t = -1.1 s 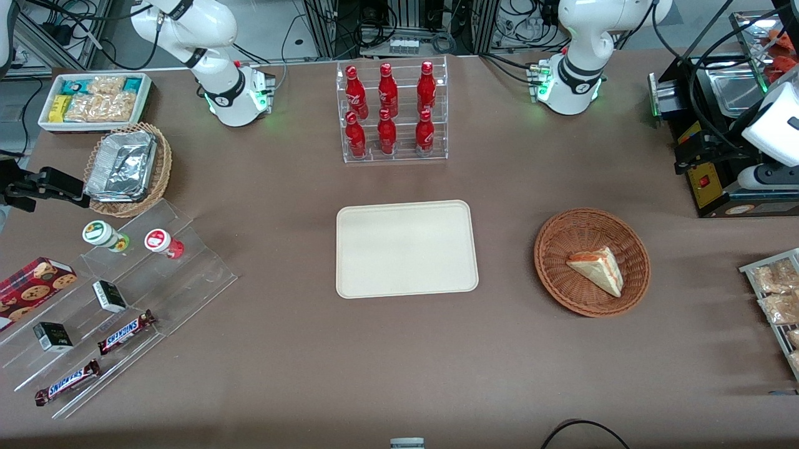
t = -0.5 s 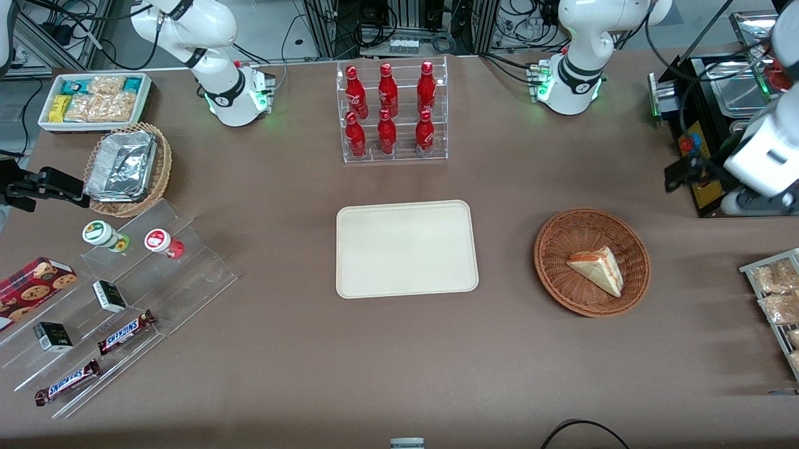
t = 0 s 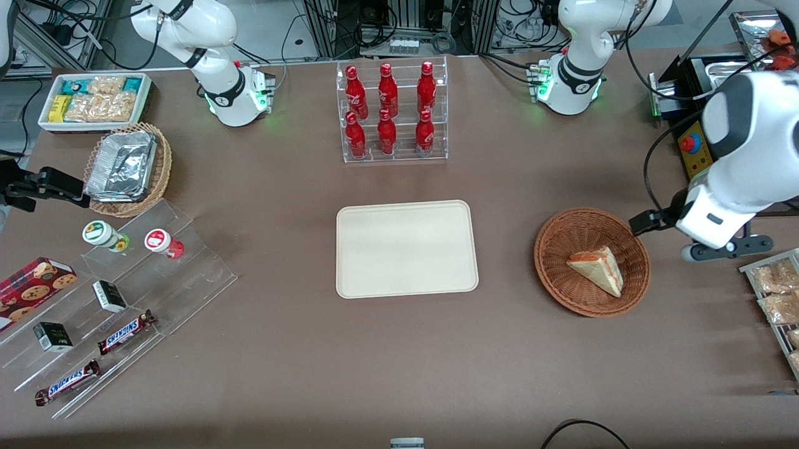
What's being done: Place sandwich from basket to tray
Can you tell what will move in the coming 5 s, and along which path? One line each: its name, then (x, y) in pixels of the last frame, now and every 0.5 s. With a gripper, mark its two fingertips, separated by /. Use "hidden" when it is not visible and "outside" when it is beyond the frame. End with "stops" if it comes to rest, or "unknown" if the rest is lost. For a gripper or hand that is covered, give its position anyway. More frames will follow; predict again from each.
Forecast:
triangular sandwich: (598, 269) (598, 269) (598, 269) (598, 269) (598, 269) (587, 264) (569, 256) (551, 247) (473, 241) (420, 233) (401, 226)
gripper: (636, 232)/(678, 225) (618, 248)/(652, 232) (605, 263)/(631, 241) (599, 269)/(623, 248) (595, 270)/(616, 251) (600, 264)/(606, 259) (612, 254)/(617, 251) (555, 238)/(561, 236) (463, 222)/(469, 222) (412, 219)/(417, 219) (398, 213)/(403, 214)

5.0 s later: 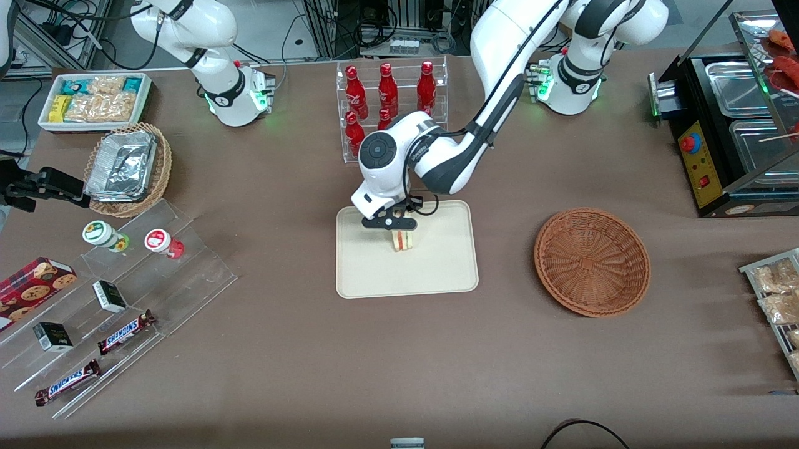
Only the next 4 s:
gripper: (398, 213)/(403, 214) (398, 215)/(406, 215) (387, 215)/(417, 215) (392, 213)/(429, 211) (447, 216)/(490, 207) (507, 210)/(553, 198) (588, 197)/(638, 187) (659, 178)/(713, 174) (686, 172)/(739, 167)

